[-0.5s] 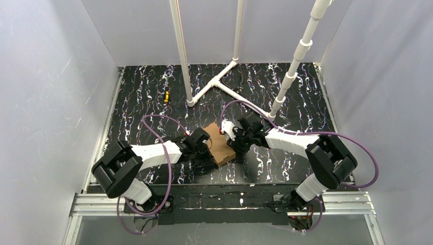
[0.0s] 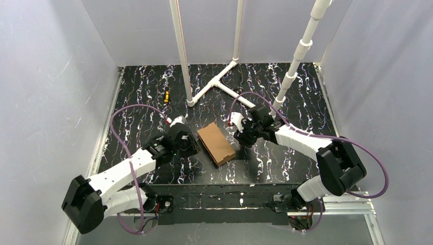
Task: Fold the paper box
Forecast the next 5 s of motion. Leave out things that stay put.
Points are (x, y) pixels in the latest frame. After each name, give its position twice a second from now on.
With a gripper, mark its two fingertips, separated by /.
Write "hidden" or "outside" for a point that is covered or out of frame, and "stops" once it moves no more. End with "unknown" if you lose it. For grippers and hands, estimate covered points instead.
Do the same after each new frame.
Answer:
robot's left gripper: (197, 150)/(200, 149) (192, 148)/(193, 148) (204, 145)/(205, 144) (190, 151)/(201, 144) (198, 153)/(208, 143) (205, 153)/(214, 145) (208, 148)/(214, 144) (210, 147)/(213, 145) (214, 144)/(217, 142) (222, 133)/(225, 131) (222, 130)/(225, 128)
robot's right gripper: (240, 143)/(243, 135) (232, 131)/(236, 123) (227, 137)/(230, 131) (238, 128)/(244, 113) (243, 145)/(246, 128) (240, 146)/(244, 131) (235, 139)/(241, 128) (232, 140)/(236, 136) (231, 140)/(234, 137) (224, 143)/(227, 140) (230, 136)/(233, 132)

